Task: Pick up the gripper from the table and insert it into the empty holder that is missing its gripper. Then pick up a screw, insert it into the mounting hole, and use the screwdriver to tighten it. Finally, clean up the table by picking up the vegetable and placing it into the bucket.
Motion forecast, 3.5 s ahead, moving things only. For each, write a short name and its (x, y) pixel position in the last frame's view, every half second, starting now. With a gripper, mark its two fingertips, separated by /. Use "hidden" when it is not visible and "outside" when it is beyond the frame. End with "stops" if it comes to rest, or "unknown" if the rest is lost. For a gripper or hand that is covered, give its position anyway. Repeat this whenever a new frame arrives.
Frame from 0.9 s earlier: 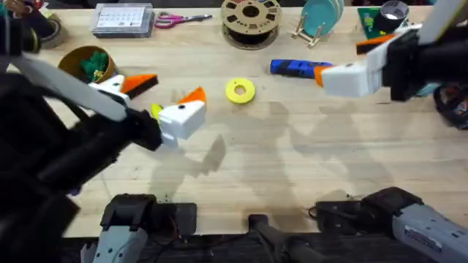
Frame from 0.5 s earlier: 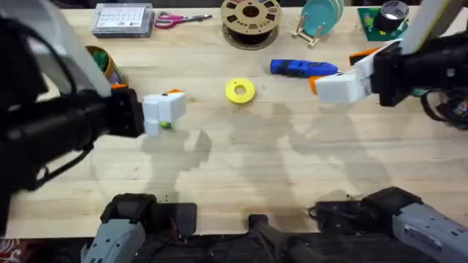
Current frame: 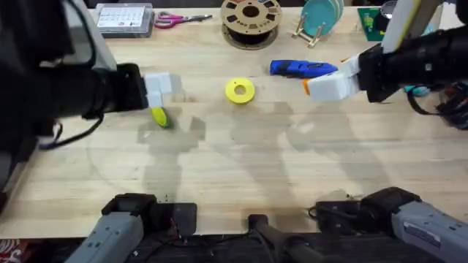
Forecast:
yellow-green toy vegetable: (159, 115) (159, 115) (159, 115) (159, 115) (137, 102) (109, 85) (81, 68) (79, 76)
left gripper: (133, 100)/(178, 89) (140, 119)/(176, 102) (145, 119)/(172, 106) (150, 119)/(168, 110) (128, 104)/(144, 96) (99, 84)/(115, 76) (70, 65)/(86, 57) (43, 62)/(87, 45)

